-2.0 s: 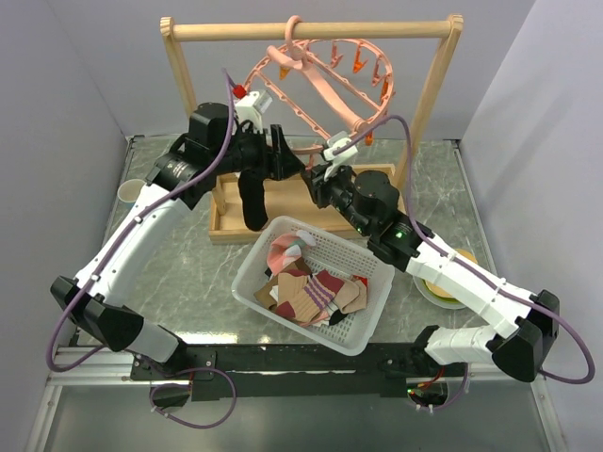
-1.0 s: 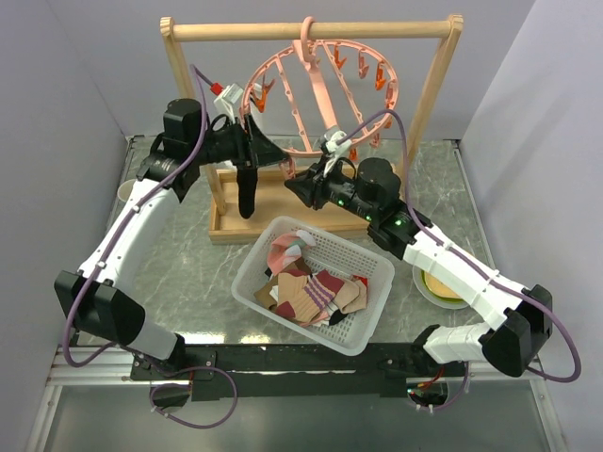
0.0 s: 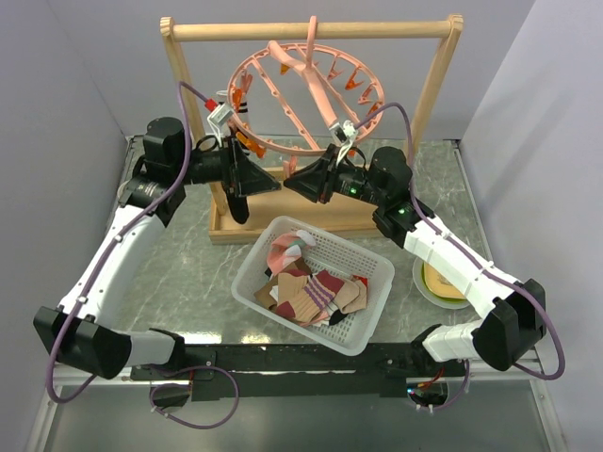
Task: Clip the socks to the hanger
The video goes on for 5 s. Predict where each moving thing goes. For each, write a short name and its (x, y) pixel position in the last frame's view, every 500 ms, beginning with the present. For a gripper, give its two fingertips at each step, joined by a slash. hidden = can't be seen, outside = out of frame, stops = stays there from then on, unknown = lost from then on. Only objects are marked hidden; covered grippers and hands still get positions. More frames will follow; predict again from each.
pink round clip hanger: (306, 98) (307, 98) (315, 95) (316, 94) (316, 94) (323, 96) (323, 95) (331, 96) stops
black sock: (236, 182) (250, 160) (249, 174) (254, 163) (252, 166) (272, 192) (263, 190) (271, 177) (267, 182) (268, 172) (267, 175)
white sock with black stripes: (240, 128) (264, 120) hidden (268, 115) (261, 127) (253, 161) (257, 150) (270, 144) (278, 133) (269, 141) (263, 146)
robot's left gripper: (274, 179)/(280, 185) (279, 162)/(285, 169) (290, 159)/(301, 165) (289, 158)/(294, 160) (285, 155)/(290, 158) (283, 155)/(289, 157) (272, 151)/(281, 153) (259, 142)/(270, 143) (258, 141)/(269, 142) (255, 140)/(266, 141) (254, 138)/(265, 139)
robot's right gripper: (285, 181)/(287, 177) (285, 182)/(288, 178) (289, 181)/(291, 178) (289, 180)/(292, 177) (286, 195)/(302, 176) (297, 192)/(313, 174) (310, 196)/(333, 173) (326, 200)/(354, 180) (297, 198)/(315, 174) (300, 190)/(315, 173) (284, 200)/(302, 180)

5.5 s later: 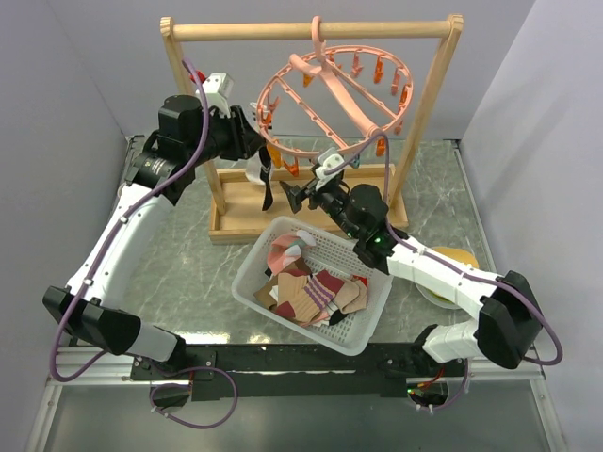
pink round clip hanger: (334, 100) (330, 100) (317, 101) (323, 102) (322, 103) (318, 105) (320, 105) (318, 106) (317, 105) stops
black sock: (266, 177) (267, 183) (252, 180) (263, 173) (257, 183) (253, 176) (261, 190) (250, 179) (255, 182) (250, 181) (257, 177)
white sock with black stripes: (257, 151) (278, 132) (248, 148) (266, 138) (262, 139) (255, 143) (267, 147) (254, 152) (261, 137) (257, 144) (261, 132)
robot's left gripper: (253, 139)/(264, 140) (251, 140)/(263, 141) (257, 157)/(268, 162) (263, 166)/(277, 172) (271, 164)/(286, 170) (278, 169)/(289, 177) (267, 161)/(279, 164) (270, 161)/(283, 164) stops
robot's right gripper: (281, 179)/(309, 158) (292, 169)/(301, 163) (288, 174)/(295, 169) (287, 175)/(293, 170) (287, 177)/(293, 171) (283, 181)/(288, 175) (284, 182)/(289, 177) (281, 181)/(286, 175) (278, 182)/(283, 176) stops

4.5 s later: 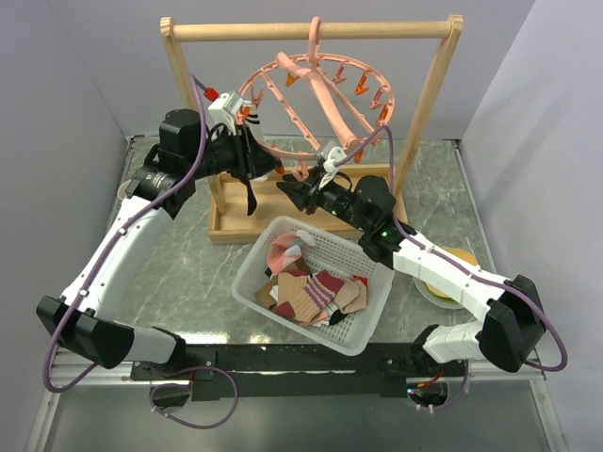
black sock: (250, 181) (257, 177) (245, 174) (265, 176) (252, 176) (254, 177) (252, 176) (243, 178) (257, 177) (250, 176) (247, 176)
white sock with black stripes: (256, 145) (261, 131) (255, 128) (282, 128) (264, 129) (270, 138) (266, 136) (256, 129) (273, 136) (266, 131) (262, 132)
robot's right gripper: (276, 184)/(281, 178) (275, 191)/(289, 174) (277, 215)/(298, 191) (264, 185)/(284, 163) (271, 199)/(295, 178) (271, 237)/(296, 207) (259, 215)/(283, 182) (272, 233)/(297, 201) (256, 222)/(281, 189) (253, 201)/(274, 170) (257, 191)/(277, 162)

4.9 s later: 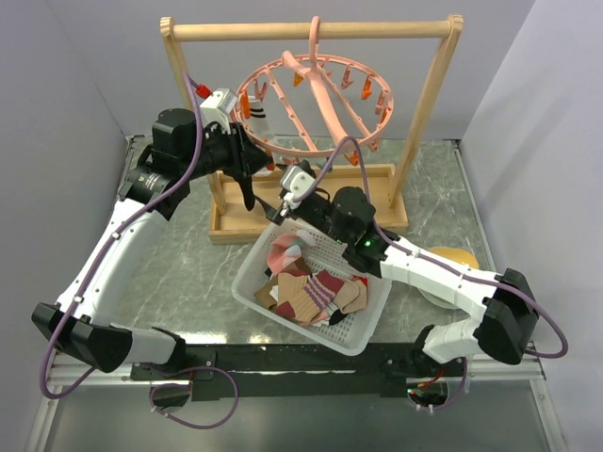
pink round clip hanger: (314, 105) (314, 104) (305, 96) (315, 99) (312, 98) (310, 96) (314, 96) (319, 95) (320, 95) (319, 96) (327, 104)
black sock: (245, 177) (256, 173) (237, 179) (250, 173) (247, 177) (251, 174) (255, 171) (254, 172) (255, 165) (252, 174) (264, 169)
white sock with black stripes: (261, 133) (267, 131) (238, 129) (262, 126) (258, 126) (259, 125) (262, 125) (262, 122) (266, 121) (262, 131) (283, 133)
robot's left gripper: (265, 157)/(271, 158) (265, 157)/(271, 159) (267, 162)/(273, 163) (267, 160)/(273, 162) (270, 160)/(276, 162) (267, 158)/(282, 162) (271, 152)/(285, 155) (275, 152)/(280, 152) (276, 150)/(277, 150) stops
robot's right gripper: (255, 195)/(274, 166) (257, 189)/(276, 162) (254, 179)/(269, 159) (259, 173)/(269, 162) (268, 172)/(272, 168) (273, 168)/(277, 165) (274, 168)/(278, 164) (275, 167)/(279, 163) (276, 166)/(280, 163) (294, 210)/(320, 185) (308, 272)/(334, 258)

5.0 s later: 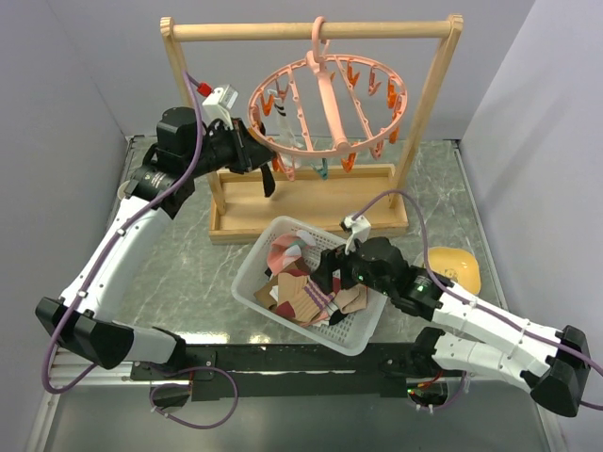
black sock: (266, 169) (249, 175) (257, 174) (254, 174) (254, 173) (259, 172) (255, 179) stops
white sock with black stripes: (285, 133) (260, 131) (270, 134) (267, 131) (267, 130) (275, 132) (266, 134) stops
tan and maroon sock with purple stripes: (308, 296) (308, 296) (308, 296) (308, 296) (308, 295) (307, 295) (307, 294) (307, 294) (308, 294) (303, 283) (285, 255)
robot's right gripper: (311, 275)/(336, 262) (312, 288)/(334, 276) (327, 298)/(351, 295) (324, 289)/(342, 291) (319, 277)/(332, 276) (323, 299)/(336, 300) (325, 295)/(337, 298) (329, 286)/(341, 291) (334, 284)/(337, 286) (325, 260)/(325, 260) (288, 231)/(288, 231)

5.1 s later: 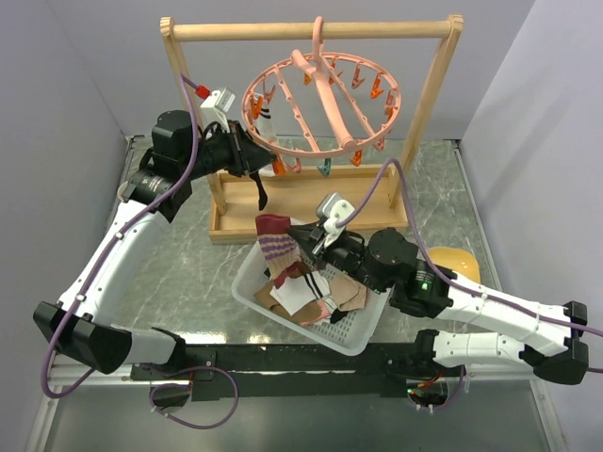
tan and maroon sock with purple stripes: (282, 250) (286, 232) (286, 223) (286, 219) (286, 219) (284, 223) (285, 218) (285, 216) (283, 215) (282, 215) (285, 211)
robot's left gripper: (274, 156)/(275, 156) (275, 157)/(276, 158) (275, 158)/(276, 158) (275, 158)/(276, 158) (275, 158)/(276, 158) (275, 158)/(276, 158) (275, 158)/(276, 159) (275, 159)/(276, 159) (274, 159)/(275, 159) (267, 157)/(278, 160) (258, 154)/(269, 156)
robot's right gripper: (287, 227)/(287, 227) (292, 201)/(292, 201) (287, 194)/(287, 194) (291, 187)/(291, 187) (287, 190)/(287, 190) (286, 191)/(286, 191) (290, 183)/(290, 183) (289, 180)/(289, 180) (287, 176)/(287, 176) (286, 175)/(286, 175) (291, 187)/(299, 177)

